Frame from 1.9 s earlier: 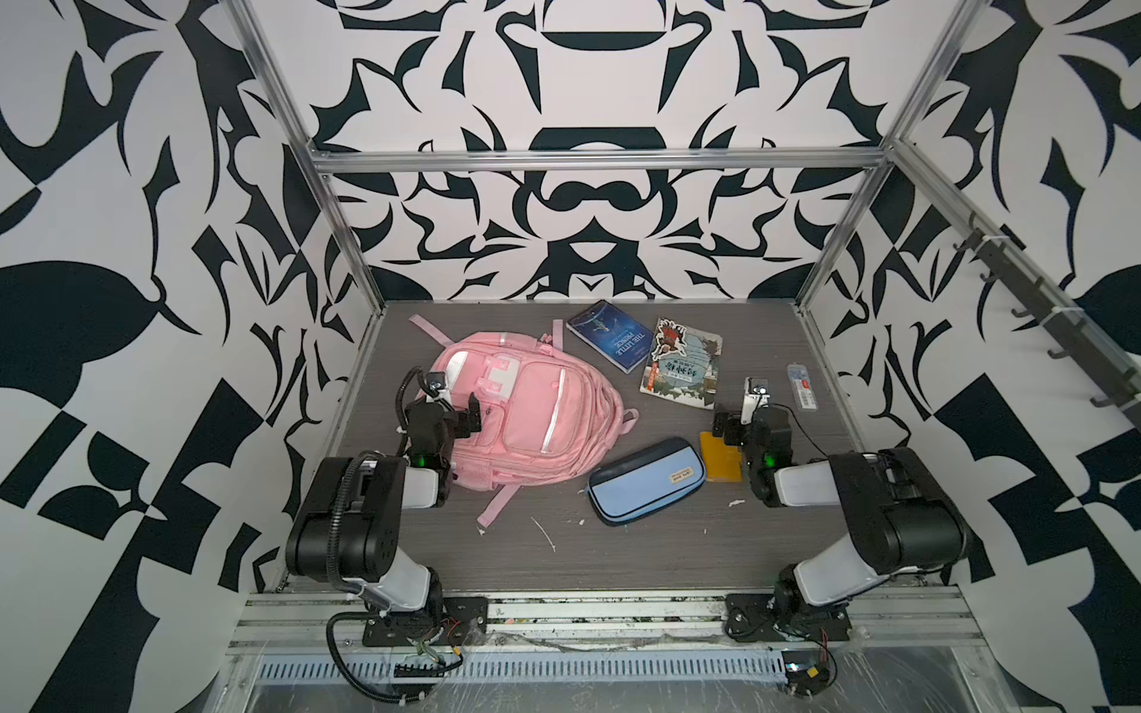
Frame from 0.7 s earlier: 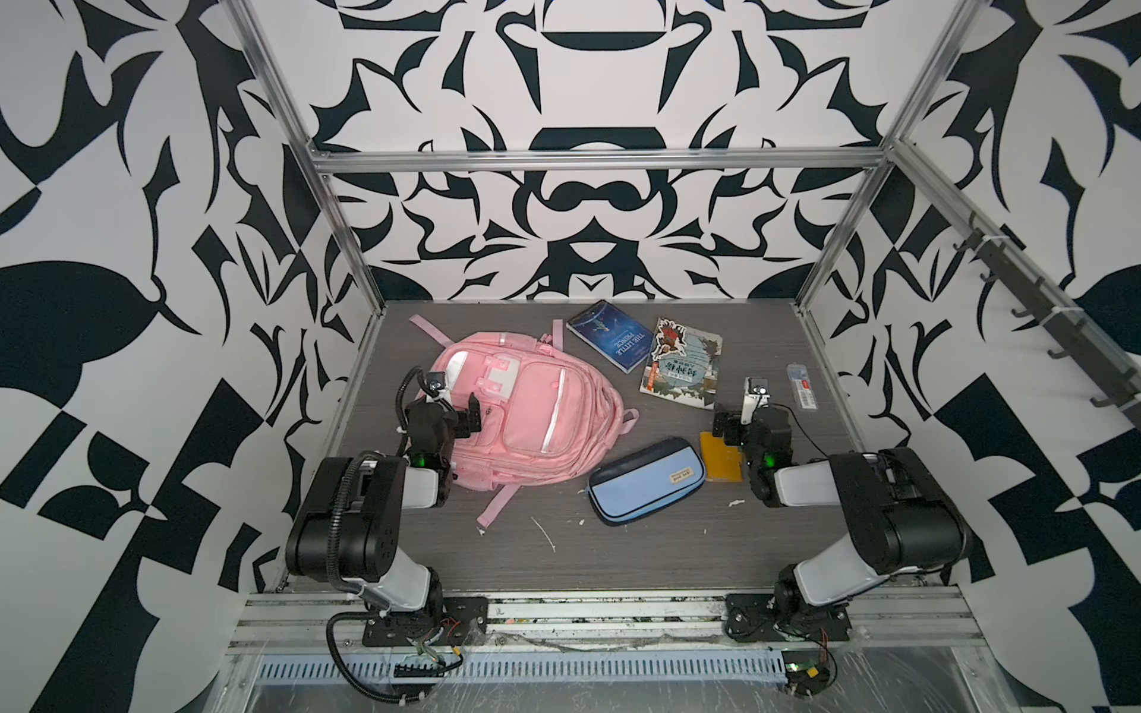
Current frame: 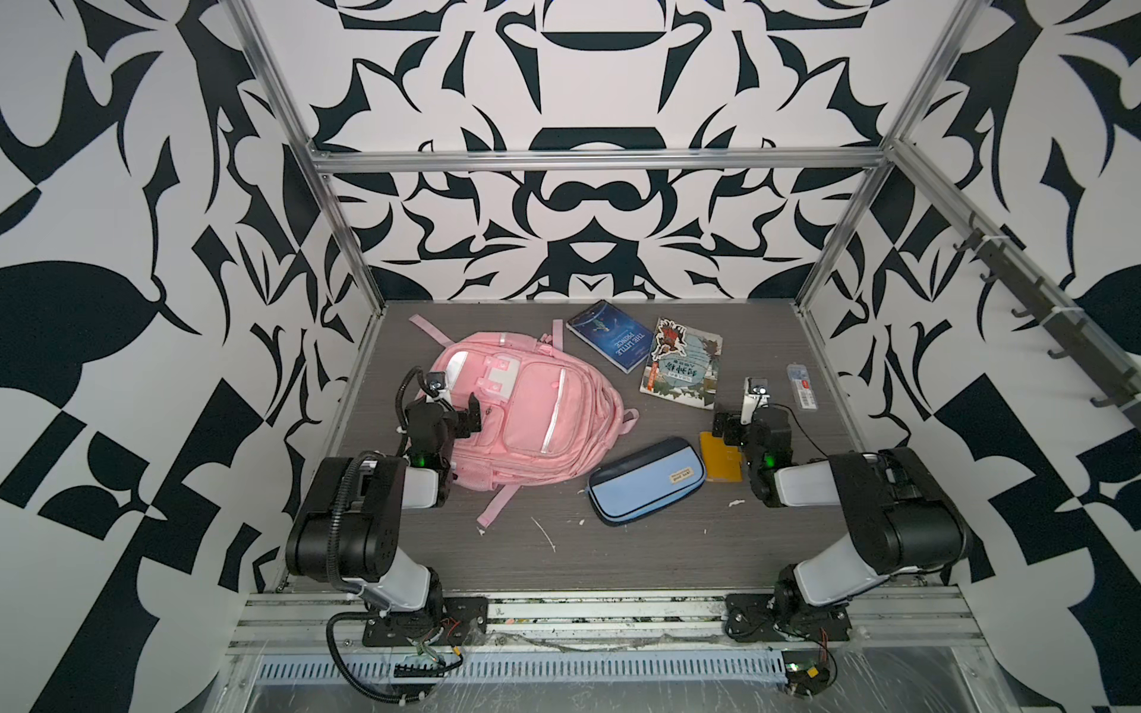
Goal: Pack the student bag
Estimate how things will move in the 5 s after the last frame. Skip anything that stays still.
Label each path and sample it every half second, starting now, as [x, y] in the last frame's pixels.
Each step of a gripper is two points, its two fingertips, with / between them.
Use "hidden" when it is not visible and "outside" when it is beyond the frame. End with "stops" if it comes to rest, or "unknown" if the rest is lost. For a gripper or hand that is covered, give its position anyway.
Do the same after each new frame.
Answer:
pink backpack: [513, 408] [513, 408] [513, 408] [513, 408] [513, 408] [513, 408] [513, 408] [513, 408] [513, 408] [509, 437] [505, 465]
light blue pencil case: [645, 481] [645, 481] [645, 481] [645, 481] [645, 481] [673, 473] [696, 466] stops
small yellow notebook: [720, 456] [720, 456] [720, 456] [720, 456] [720, 456] [742, 449] [760, 443] stops
robot's left gripper: [428, 397]/[472, 395] [423, 398]/[468, 394] [443, 391]/[488, 381] [536, 471]/[580, 464] [567, 518]/[613, 510] [620, 502]/[666, 497] [632, 499]/[681, 498] [552, 398]/[592, 388] [553, 397]/[583, 397] [576, 425]/[579, 425] [548, 470]/[559, 470]
robot's right gripper: [720, 406]/[764, 407] [724, 403]/[769, 405] [743, 365]/[791, 380] [707, 372]/[757, 380] [697, 374]/[745, 380] [701, 385]/[749, 385] [703, 389]/[751, 387] [705, 392]/[753, 400] [693, 381]/[742, 394] [645, 381]/[686, 389] [600, 430]/[632, 434]

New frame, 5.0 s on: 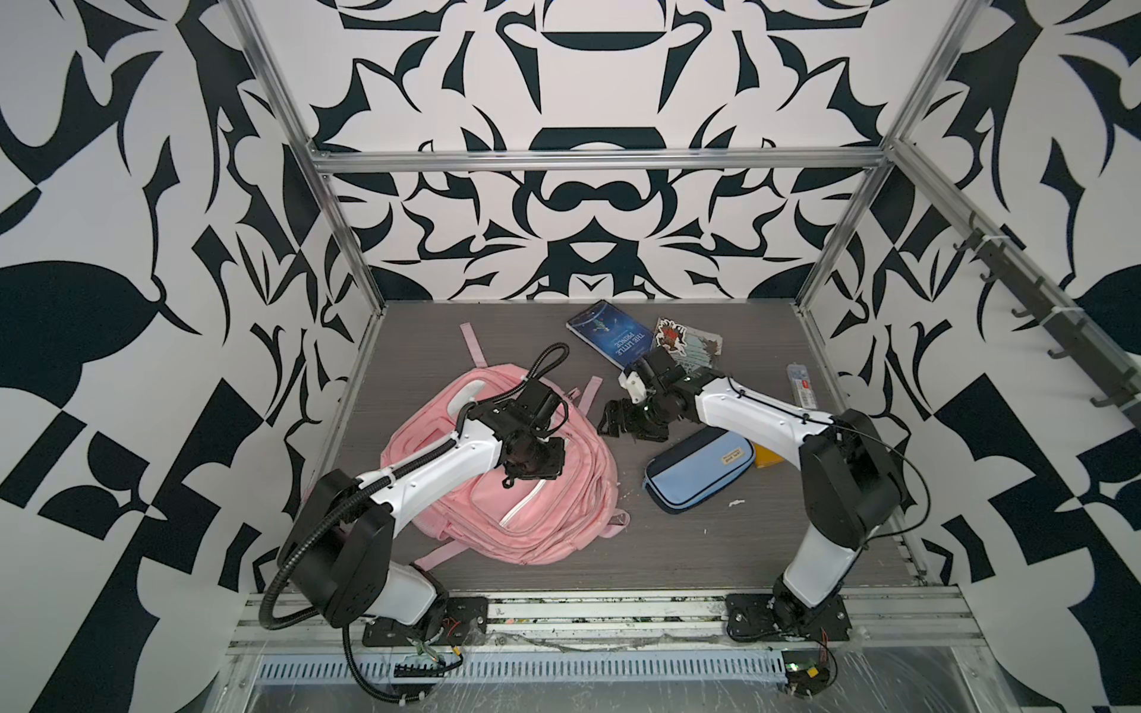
pink backpack: [505, 465] [505, 465] [505, 465] [503, 469] [509, 481] [521, 502] [515, 504] [502, 493] [497, 488] [492, 488] [507, 489]
robot's left gripper: [548, 470]/[559, 470] [561, 449]/[599, 461] [554, 464]/[584, 479] [563, 473]/[563, 474] [559, 470]/[561, 471] [557, 507]/[559, 508] [546, 501]/[548, 502] [536, 458]/[575, 475] [547, 470]/[586, 482] [542, 497]/[564, 504] [553, 491]/[555, 492]
robot's right gripper: [600, 430]/[632, 434] [614, 408]/[643, 415] [656, 381]/[683, 392] [657, 382]/[682, 392] [646, 385]/[669, 385] [610, 435]/[622, 422] [607, 449]/[619, 432] [615, 408]/[636, 396] [643, 385]/[668, 383] [647, 378]/[672, 378] [650, 390]/[672, 383]

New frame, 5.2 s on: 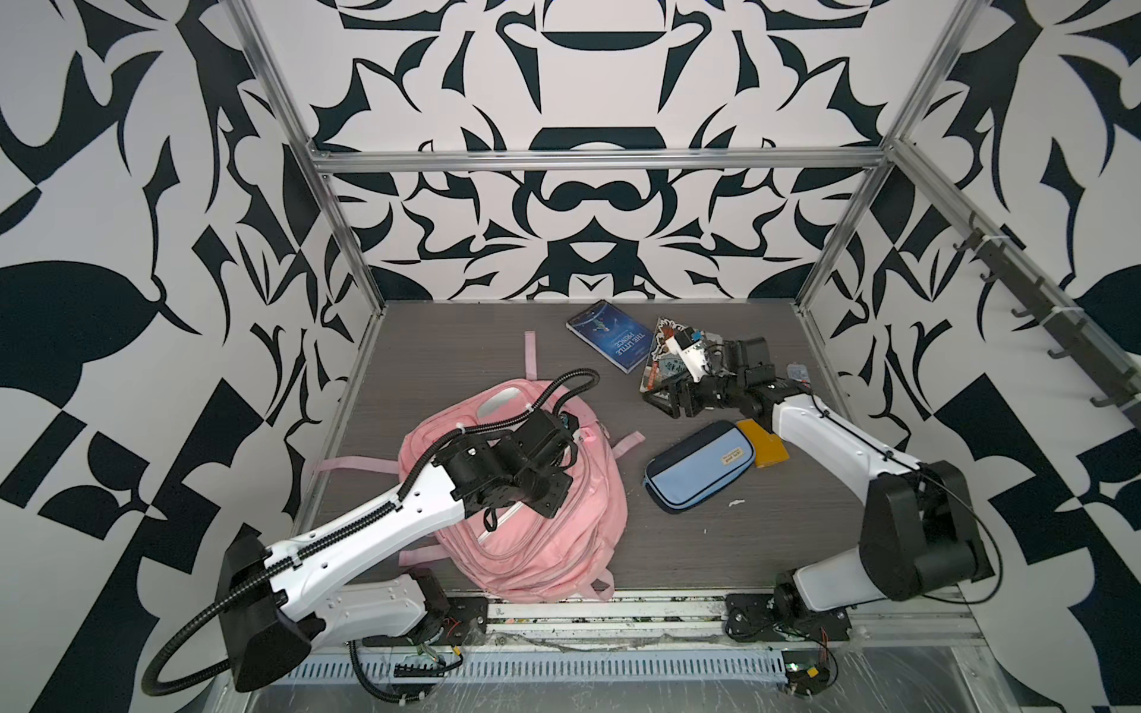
pink backpack: [519, 490] [524, 496] [522, 501] [523, 501] [524, 501] [524, 501] [533, 496] [549, 488] [562, 475] stops
robot's left gripper: [557, 486]/[559, 488] [543, 480]/[545, 481] [540, 480]/[542, 481] [542, 481]/[544, 482] [544, 481]/[546, 483] [543, 479]/[545, 480] [545, 478]/[547, 479] [554, 471]/[556, 472] [571, 467]/[573, 468] stops
robot's right gripper: [643, 397]/[661, 385] [617, 436]/[625, 419] [613, 454]/[618, 440] [611, 462]/[615, 450] [605, 454]/[608, 445] [607, 448]/[608, 446] [616, 442]/[617, 440] [647, 447]/[648, 445] [665, 460]/[668, 455] [668, 451]/[679, 438] [658, 474]/[664, 464]

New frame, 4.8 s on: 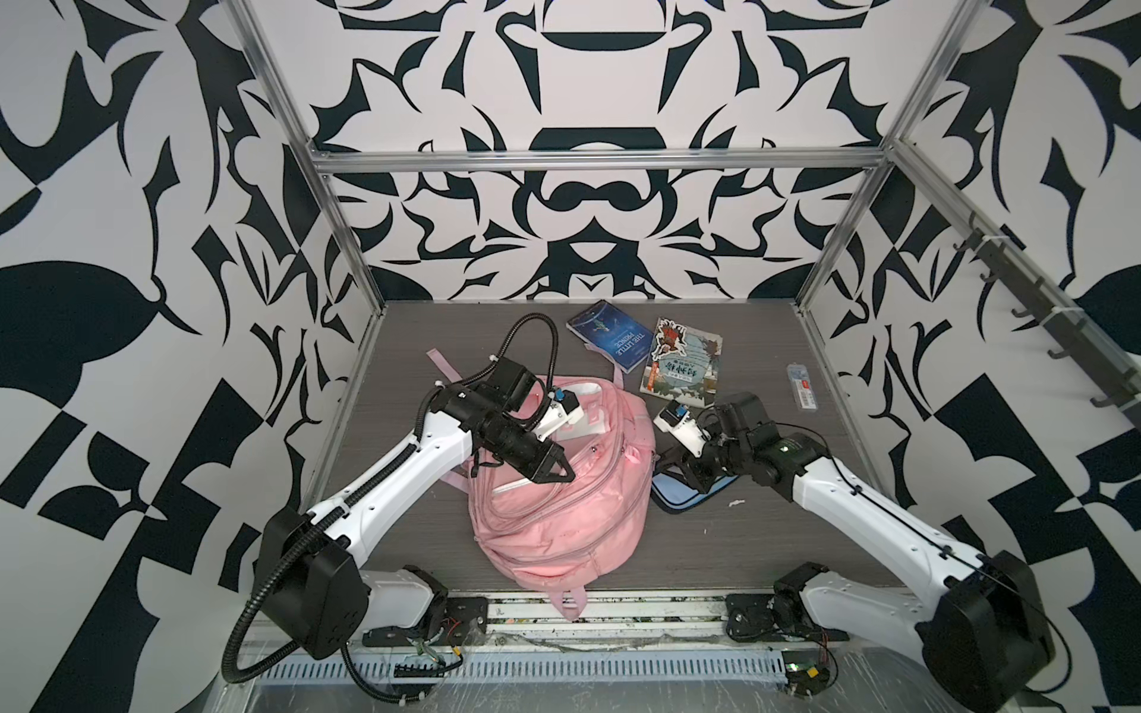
pink backpack: [558, 483] [558, 483] [558, 483] [558, 482] [558, 481] [558, 472] [559, 447] [554, 434] [551, 427] [561, 432] [562, 435]
robot's left gripper: [570, 476]/[571, 477] [570, 472]/[571, 473] [572, 470]/[573, 470] [574, 469]/[575, 469] [575, 468]/[576, 469] [574, 462]/[575, 463] [557, 440]/[558, 440] [554, 424]/[555, 424] [548, 417]/[550, 417] [562, 432]/[564, 432] [559, 438]/[561, 438]
robot's right gripper: [659, 469]/[666, 457] [657, 473]/[661, 467] [649, 466]/[655, 458] [645, 463]/[650, 455] [645, 454]/[648, 451] [653, 446]/[654, 444] [653, 460]/[654, 458] [637, 474]/[637, 472] [626, 471]/[626, 469] [626, 480]/[627, 478] [628, 484]/[629, 482]

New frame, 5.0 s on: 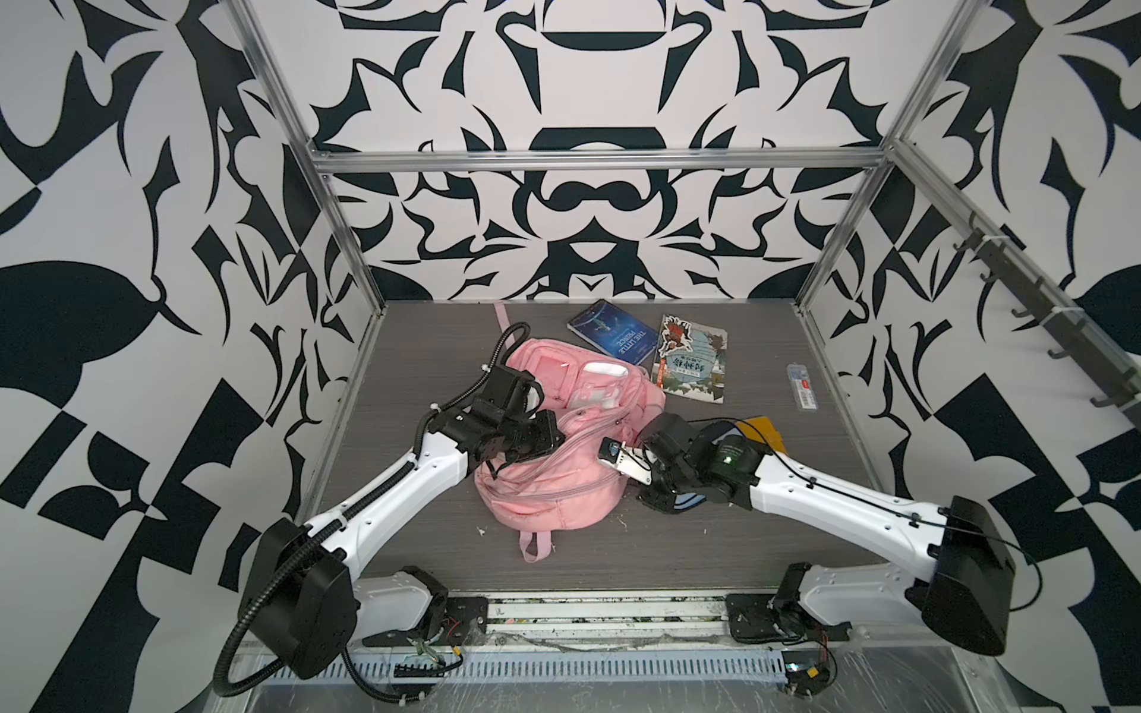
pink backpack: [562, 435] [558, 426] [519, 445] [525, 443] [540, 450] [546, 453] [549, 458] [549, 460] [549, 460] [548, 455] [546, 450]
robot's left gripper: [559, 438]/[561, 438] [557, 429]/[559, 429] [542, 442]/[543, 441] [560, 446]/[562, 446] [574, 450]/[576, 450] [570, 442]/[571, 442] [572, 446]/[573, 446] [572, 448]/[573, 447] [571, 446]/[572, 446] [563, 429]/[564, 428] [550, 409]/[551, 408]
robot's right gripper: [629, 484]/[629, 482] [616, 470]/[617, 468] [608, 456]/[609, 454] [615, 474]/[618, 460] [633, 468]/[641, 447] [637, 481]/[643, 462] [631, 474]/[636, 457] [629, 475]/[631, 470] [636, 474]/[636, 473] [625, 474]/[625, 472] [595, 470]/[596, 468]

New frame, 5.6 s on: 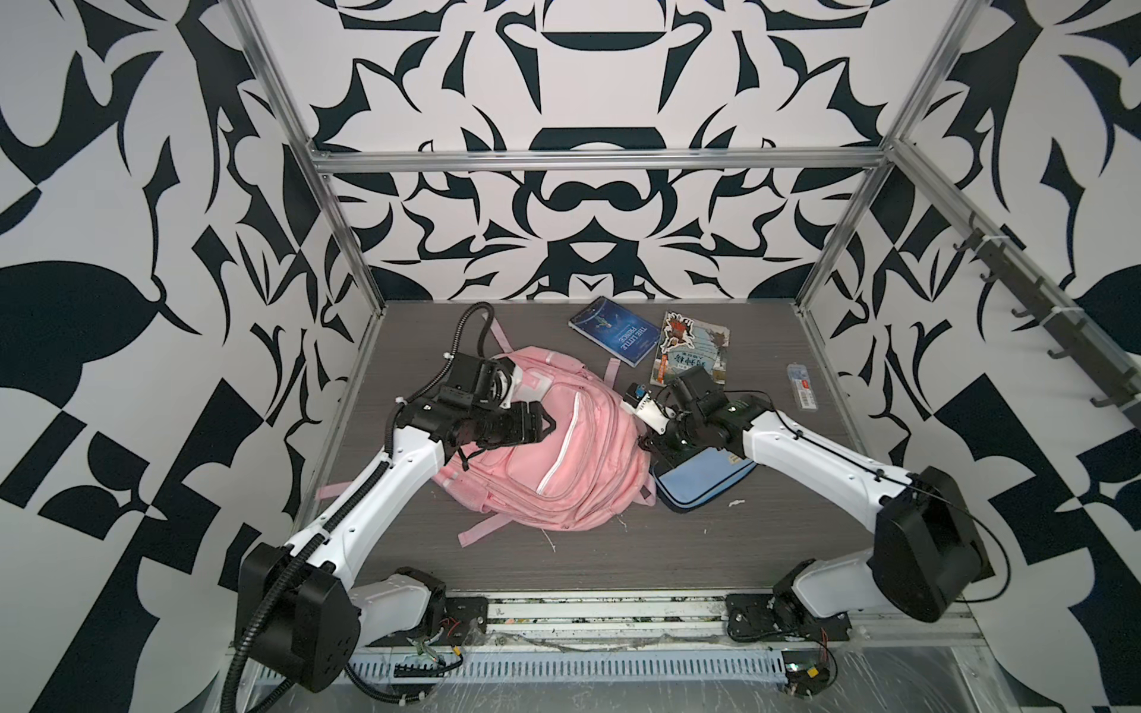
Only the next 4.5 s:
pink backpack: [544, 444] [535, 440] [535, 435] [533, 419] [528, 417] [513, 412] [500, 418] [509, 408] [519, 399] [524, 403]
robot's left gripper: [525, 432]/[556, 427] [544, 462]/[583, 477] [566, 464]/[568, 465] [546, 426]/[547, 425] [544, 409]/[546, 408] [529, 395]/[530, 393] [537, 389]/[538, 388] [538, 371]/[539, 370] [545, 357]/[546, 356] [549, 362]/[550, 360]
robot's right gripper: [640, 446]/[641, 445] [637, 445]/[638, 443] [637, 443]/[638, 441] [616, 454]/[617, 452] [590, 466]/[591, 464] [594, 436]/[594, 435] [586, 446]/[586, 444] [561, 458]/[562, 456] [522, 470]/[523, 468] [520, 485]/[524, 475]

